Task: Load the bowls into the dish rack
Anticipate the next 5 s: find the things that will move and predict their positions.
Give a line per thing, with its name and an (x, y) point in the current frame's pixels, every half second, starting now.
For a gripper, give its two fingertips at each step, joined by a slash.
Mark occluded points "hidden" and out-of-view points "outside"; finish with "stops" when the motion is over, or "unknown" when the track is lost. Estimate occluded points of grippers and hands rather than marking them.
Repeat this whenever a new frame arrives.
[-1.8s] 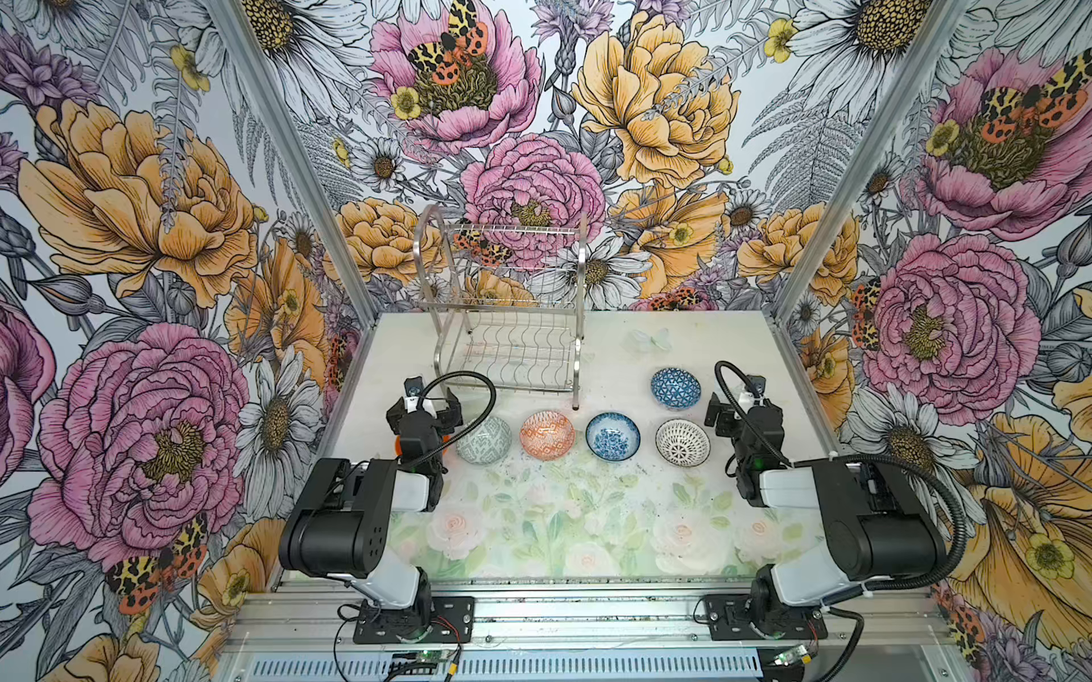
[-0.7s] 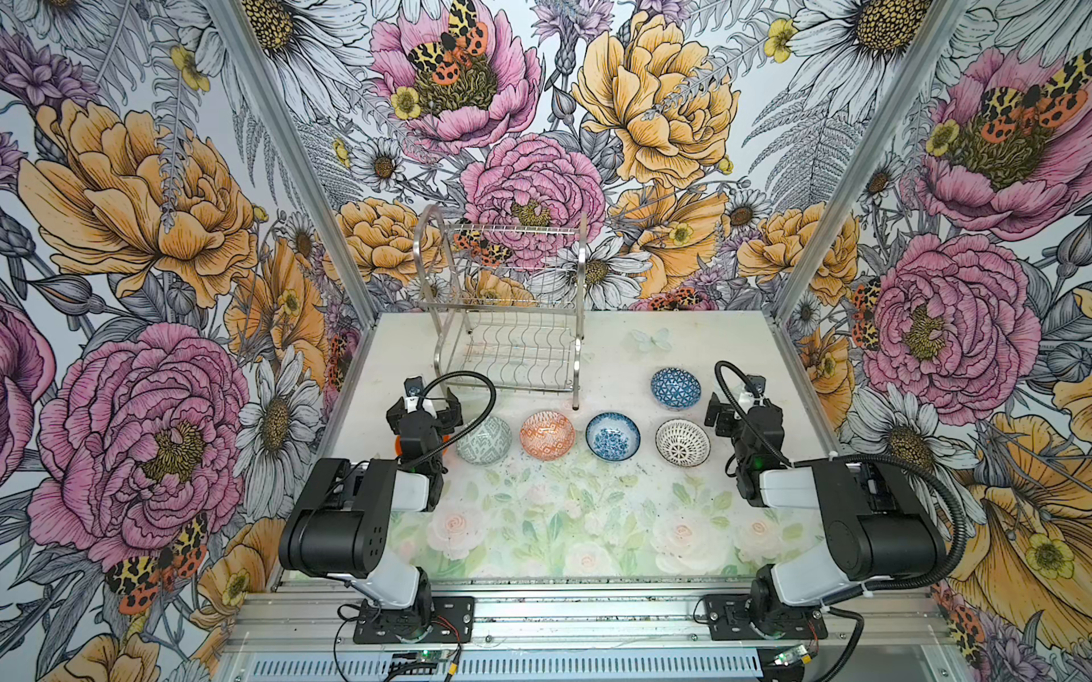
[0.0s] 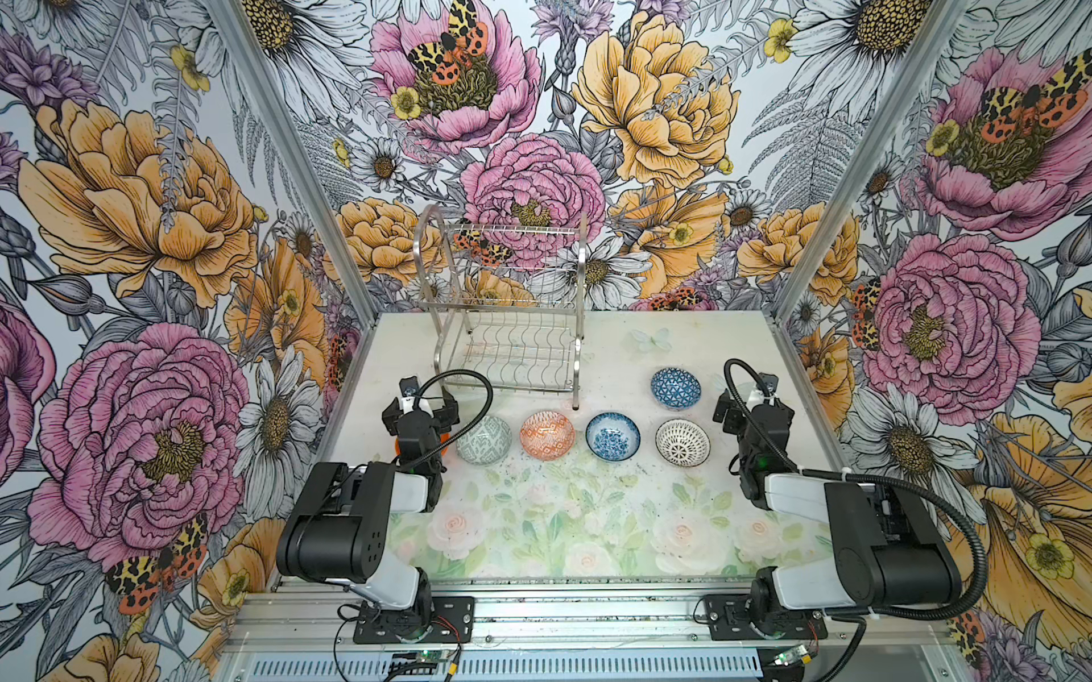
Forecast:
wire dish rack: (507, 310) (507, 310) (507, 310) (507, 310) (507, 310) (507, 310) (511, 313) (523, 316) (545, 315) (556, 310) (557, 310)
robot's left gripper: (400, 399)/(444, 389) (386, 390)/(433, 377) (400, 395)/(447, 379) (434, 405)/(471, 386) (431, 418)/(464, 396) (435, 424)/(468, 401) (439, 429)/(472, 405) (443, 428)/(476, 406) (446, 425)/(481, 403) (450, 420)/(485, 398) (444, 417)/(477, 393)
robot's right gripper: (725, 392)/(770, 401) (744, 392)/(790, 410) (685, 374)/(732, 378) (594, 356)/(635, 351) (562, 361)/(595, 354) (566, 364)/(586, 360) (573, 364)/(583, 361) (597, 363)/(603, 362) (615, 364)/(621, 363) (626, 362)/(632, 362) (625, 363)/(640, 365)

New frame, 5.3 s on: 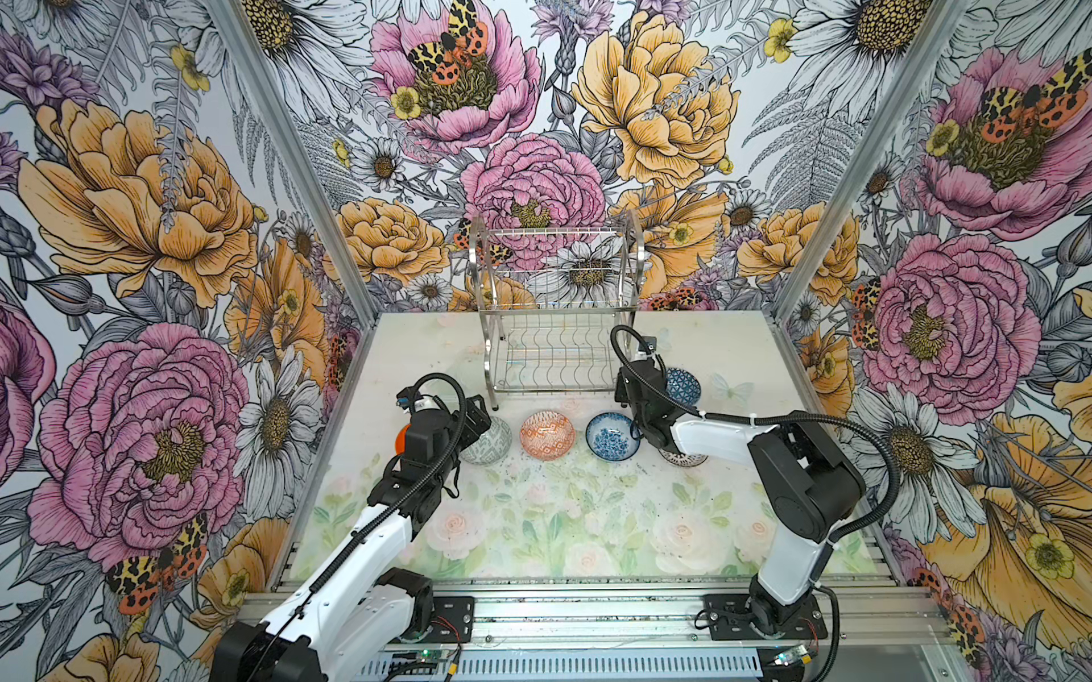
robot's left gripper: (448, 422)/(481, 398) (447, 436)/(479, 410) (421, 448)/(451, 415) (425, 455)/(458, 425) (427, 454)/(457, 428) (431, 447)/(460, 423) (436, 441)/(462, 418) (438, 436)/(461, 418) (440, 432)/(455, 423) (438, 421)/(442, 419) (436, 399)/(439, 396)
robot's right gripper: (625, 368)/(644, 370) (590, 374)/(632, 370) (573, 379)/(614, 370) stops

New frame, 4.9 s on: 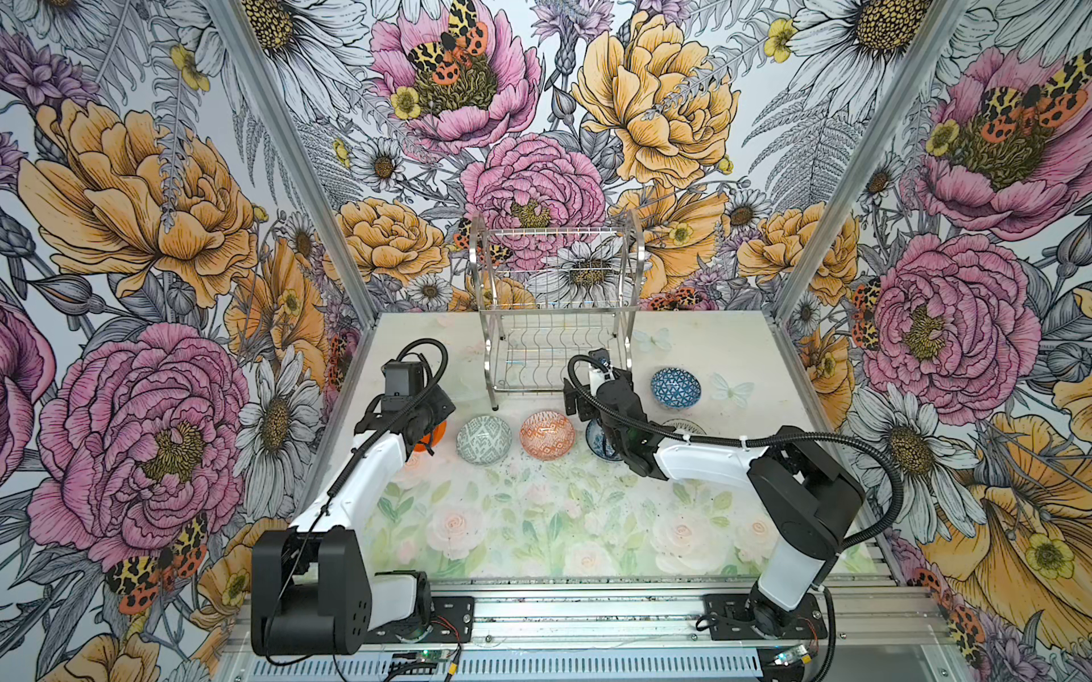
plain orange bowl: (421, 430) (452, 413) (536, 419) (563, 460) (579, 477) stops
robot's left gripper: (438, 406)/(441, 404) (458, 388)/(460, 385) (549, 395)/(552, 393) (584, 451)/(588, 451) (605, 473)/(609, 474) (606, 479)/(610, 480) (600, 475)/(614, 479) (597, 460)/(623, 467) (520, 397)/(568, 394) (461, 408)/(491, 387) (459, 408)/(482, 385)
robot's right gripper: (566, 380)/(607, 370) (567, 385)/(608, 375) (621, 362)/(668, 359) (681, 365)/(729, 371) (697, 366)/(744, 375) (701, 369)/(747, 379) (701, 370)/(747, 380) (699, 371)/(744, 380) (658, 387)/(701, 388) (568, 446)/(605, 430) (551, 472)/(578, 460)

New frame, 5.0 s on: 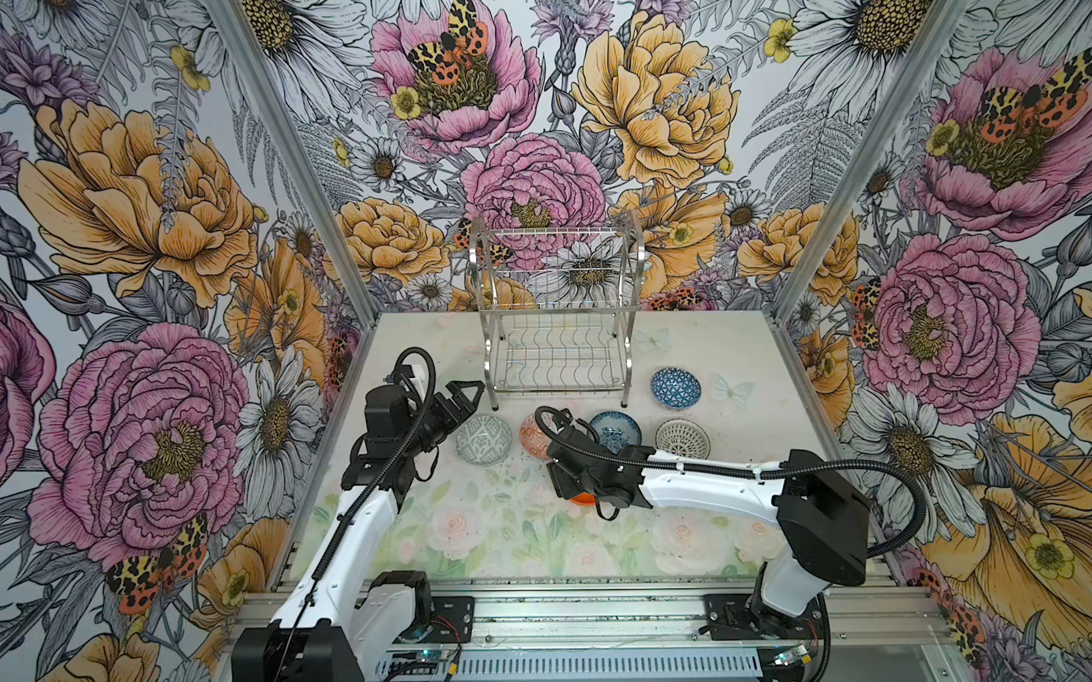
plain orange bowl: (585, 479) (585, 477) (585, 469) (582, 455) (572, 426) (567, 401) (558, 383) (547, 370) (536, 358) (525, 350) (516, 340)
robot's left gripper: (459, 408)/(482, 385) (453, 409)/(475, 385) (453, 410)/(474, 386) (451, 410)/(472, 385) (451, 410)/(472, 385) (451, 411)/(472, 386) (471, 414)/(492, 390) (496, 397)/(521, 376) stops
robot's right gripper: (551, 472)/(578, 460) (553, 477)/(571, 469) (559, 479)/(561, 477) (554, 470)/(556, 469) (557, 423)/(559, 423) (553, 395)/(555, 395) (548, 377)/(550, 377) (540, 363)/(541, 363) (528, 349)/(529, 349) (518, 345)/(519, 346) (517, 331)/(518, 331)

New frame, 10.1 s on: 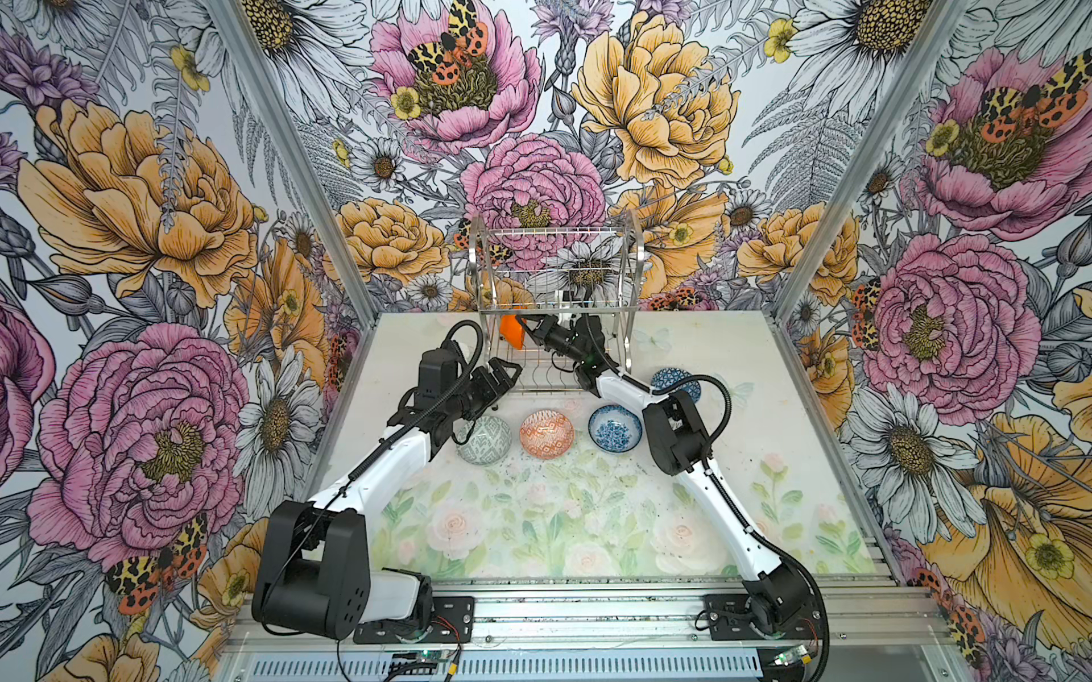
robot's right gripper: (518, 316)/(518, 317) (519, 317)/(519, 318) (520, 319)/(521, 319) (520, 320)/(521, 320) (519, 320)/(520, 321) (515, 325)/(518, 327) (515, 332)/(519, 334) (519, 339)/(524, 342) stops

